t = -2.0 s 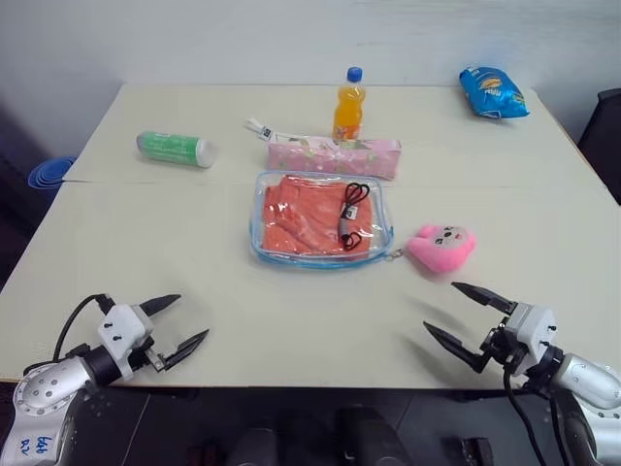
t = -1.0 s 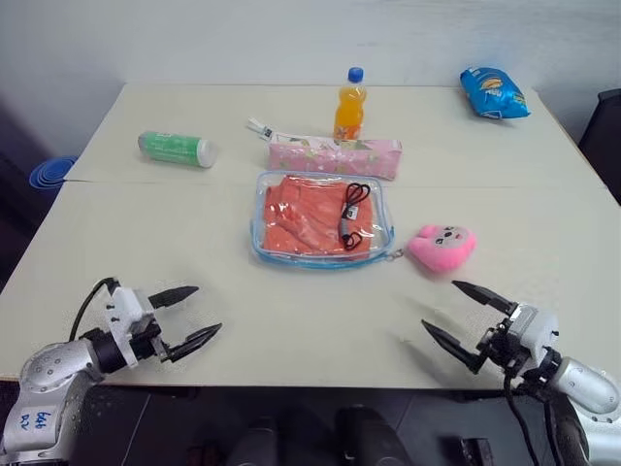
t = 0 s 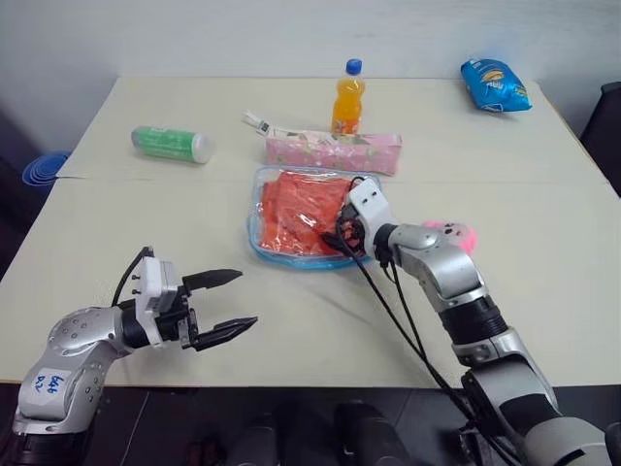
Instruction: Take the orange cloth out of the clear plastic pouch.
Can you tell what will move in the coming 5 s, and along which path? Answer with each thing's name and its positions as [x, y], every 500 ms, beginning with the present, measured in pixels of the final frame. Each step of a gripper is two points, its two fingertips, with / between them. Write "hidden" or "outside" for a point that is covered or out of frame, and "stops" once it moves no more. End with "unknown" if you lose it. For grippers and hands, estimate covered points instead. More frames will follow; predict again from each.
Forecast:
black bundled cable: [351, 209] [363, 208] [384, 217] [398, 225] [401, 230] [399, 230] [397, 230] [396, 229] [453, 139] [588, 249] [560, 263]
left gripper: [243, 274]/[258, 318] [251, 265]/[266, 313] [257, 266]/[271, 311] [261, 266]/[275, 310] [261, 265]/[276, 310] [267, 265]/[281, 310] [268, 266]/[282, 312] [274, 255]/[289, 302] [274, 255]/[289, 301] [281, 260]/[297, 307] [239, 252]/[254, 293]
right gripper: [342, 215]/[321, 236] [350, 207]/[334, 222] [381, 229]/[360, 256] [399, 244]/[377, 276] [403, 213]/[378, 233] [393, 215]/[391, 220] [391, 217]/[389, 222] [392, 213]/[391, 218] [459, 127]/[457, 133] [585, 240]/[584, 246] [614, 241]/[572, 264]

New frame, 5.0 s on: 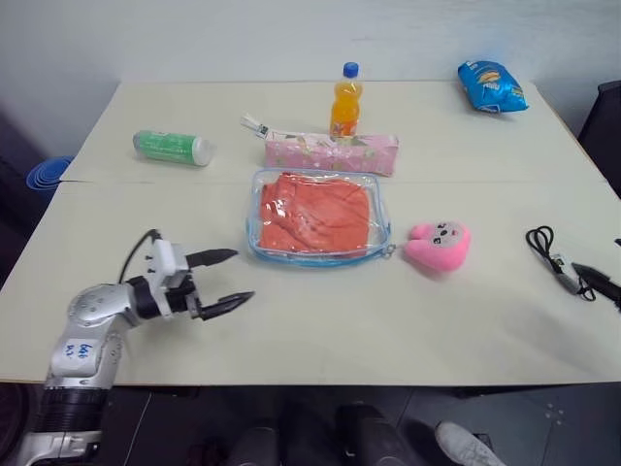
black bundled cable: [560, 263] [572, 273] [575, 275] [575, 275] [577, 277] [573, 274] [568, 270] [570, 271] [569, 271] [567, 270] [565, 268]
clear plastic pouch with blue trim: [318, 217] [332, 217] [336, 215] [337, 231] [356, 252] [368, 247] [361, 247] [364, 247] [362, 246] stops
orange cloth: [314, 215] [326, 215] [332, 213] [330, 228] [350, 249] [360, 244] [355, 242] [358, 242] [357, 241] stops
pink plush keychain: [439, 246] [451, 250] [454, 251] [454, 251] [464, 254] [473, 252] [468, 250] [487, 259] [449, 272] [409, 307] [415, 315]
left gripper: [239, 252]/[254, 293] [261, 220]/[269, 264] [294, 240]/[291, 256] [302, 269]/[301, 274] [317, 288]/[314, 296] [337, 282]/[330, 297] [312, 252]/[306, 293] [300, 270]/[305, 318] [292, 265]/[301, 311] [298, 274]/[299, 325] [298, 290]/[291, 346]
right gripper: [614, 241]/[572, 264] [442, 295]/[419, 344] [448, 290]/[420, 336] [466, 288]/[433, 331] [475, 288]/[441, 330] [497, 282]/[463, 324] [493, 235]/[468, 269] [509, 262]/[496, 274] [474, 274]/[460, 294] [444, 296]/[435, 335] [456, 278]/[452, 328]

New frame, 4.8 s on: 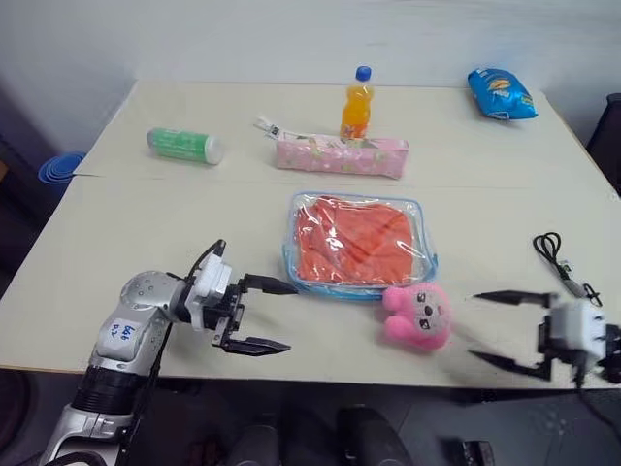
black bundled cable: [566, 269] [564, 267] [564, 267] [562, 265] [562, 265] [563, 266] [564, 267] [562, 265] [564, 267] [570, 271] [577, 276]
clear plastic pouch with blue trim: [359, 246] [357, 245] [348, 237] [343, 234] [345, 234] [350, 236] [354, 238] [353, 241] [354, 243] [358, 245] [372, 242]
orange cloth: [354, 241] [352, 240] [345, 234] [341, 232] [343, 232] [346, 233] [350, 233] [350, 238] [350, 241] [352, 242] [368, 240]
pink plush keychain: [417, 316] [412, 315] [413, 312] [408, 310] [410, 312] [360, 306] [310, 300] [230, 272] [237, 271] [251, 274] [272, 264]
left gripper: [299, 291]/[290, 348] [297, 287]/[293, 344] [310, 284]/[309, 341] [405, 276]/[400, 330] [418, 300]/[411, 338] [356, 297]/[351, 322] [293, 294]/[290, 307] [216, 270]/[216, 280] [215, 252]/[214, 283] [287, 254]/[280, 304] [333, 256]/[327, 285]
right gripper: [473, 296]/[468, 351] [430, 250]/[427, 294] [413, 259]/[415, 265] [406, 261]/[408, 266] [406, 265]/[408, 270] [410, 267]/[412, 272] [415, 270]/[417, 275] [419, 274]/[421, 279] [450, 273]/[439, 302] [439, 282]/[416, 330] [446, 297]/[419, 343]

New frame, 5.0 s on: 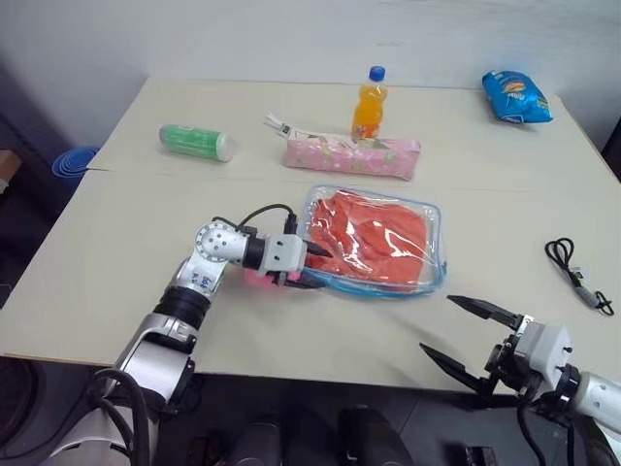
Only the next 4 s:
clear plastic pouch with blue trim: [372, 242] [379, 239] [384, 240] [382, 240] [378, 240] [381, 235] [379, 234] [372, 236] [364, 239]
orange cloth: [368, 240] [373, 238] [375, 239] [371, 237] [368, 236] [373, 274] [409, 297] [463, 296] [517, 294]
pink plush keychain: [272, 264] [279, 262] [286, 271] [288, 276] [289, 277] [291, 274] [287, 273] [280, 275] [272, 278]
left gripper: [333, 256]/[327, 285] [338, 257]/[336, 263] [344, 256]/[343, 262] [348, 256]/[348, 262] [351, 256]/[351, 262] [351, 243]/[351, 248] [343, 238]/[343, 245] [330, 245]/[331, 254] [317, 252]/[320, 262]
right gripper: [446, 297]/[419, 343] [445, 294]/[416, 340] [404, 277]/[374, 302] [379, 261]/[356, 276] [371, 258]/[362, 267] [368, 285]/[364, 290] [406, 304]/[401, 313] [471, 308]/[465, 322] [536, 312]/[529, 332]

